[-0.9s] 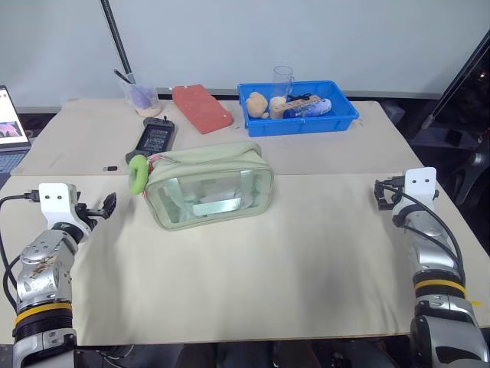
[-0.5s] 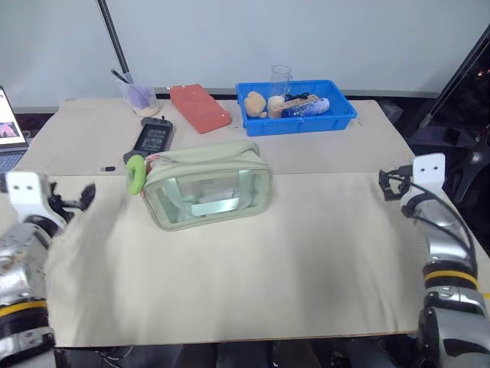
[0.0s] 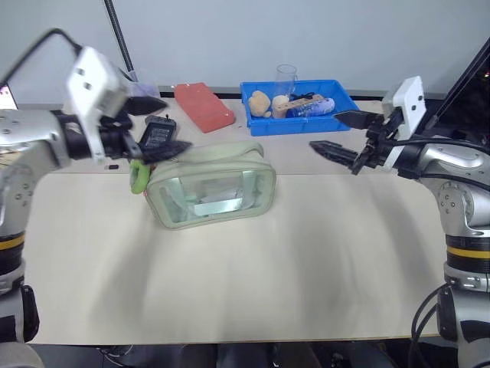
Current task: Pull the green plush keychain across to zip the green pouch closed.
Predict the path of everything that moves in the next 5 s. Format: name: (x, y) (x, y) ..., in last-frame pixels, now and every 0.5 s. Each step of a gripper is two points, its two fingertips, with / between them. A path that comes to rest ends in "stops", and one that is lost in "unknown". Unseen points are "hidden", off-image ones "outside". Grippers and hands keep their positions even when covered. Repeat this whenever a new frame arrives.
green zippered pouch: (211, 185) (216, 183) (219, 183) (230, 188) stops
green plush keychain: (140, 174) (146, 173) (155, 169) (163, 163) (162, 162) (164, 162) (165, 162) (166, 163) (166, 162) (167, 161) (170, 159)
left gripper: (192, 144)/(168, 105) (206, 186)/(199, 152) (204, 175)/(200, 166) (212, 178)/(209, 170) (231, 187)/(232, 145) (232, 205)/(231, 157) (199, 197)/(195, 165) (160, 182)/(151, 169) (154, 156)/(151, 153) (165, 160)/(146, 151) (169, 163)/(156, 156)
right gripper: (309, 143)/(333, 115) (270, 163)/(290, 124) (265, 164)/(285, 126) (272, 173)/(291, 135) (283, 193)/(296, 155) (281, 192)/(285, 177) (280, 191)/(284, 182) stops

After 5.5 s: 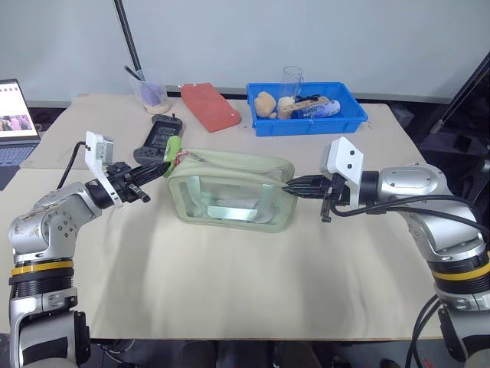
green plush keychain: (172, 156) (198, 155) (216, 157) (215, 156) (214, 154) (214, 154) (218, 154) (223, 152) (246, 136) (312, 144) (306, 194)
left gripper: (171, 164)/(168, 162) (194, 165)/(191, 160) (209, 175)/(201, 160) (184, 189)/(168, 159) (184, 184)/(178, 175) (184, 184)/(180, 179) (185, 187)/(181, 181) (185, 187)/(181, 182) (185, 187)/(181, 181) (183, 188)/(179, 183) (182, 189)/(176, 179)
right gripper: (282, 189)/(286, 182) (283, 189)/(286, 182) (283, 189)/(286, 182) (282, 189)/(286, 182) (280, 190)/(284, 182) (265, 151)/(277, 122) (227, 160)/(241, 130) (223, 162)/(236, 139) (248, 140)/(252, 135) (310, 149)/(315, 144) (306, 195)/(312, 188)

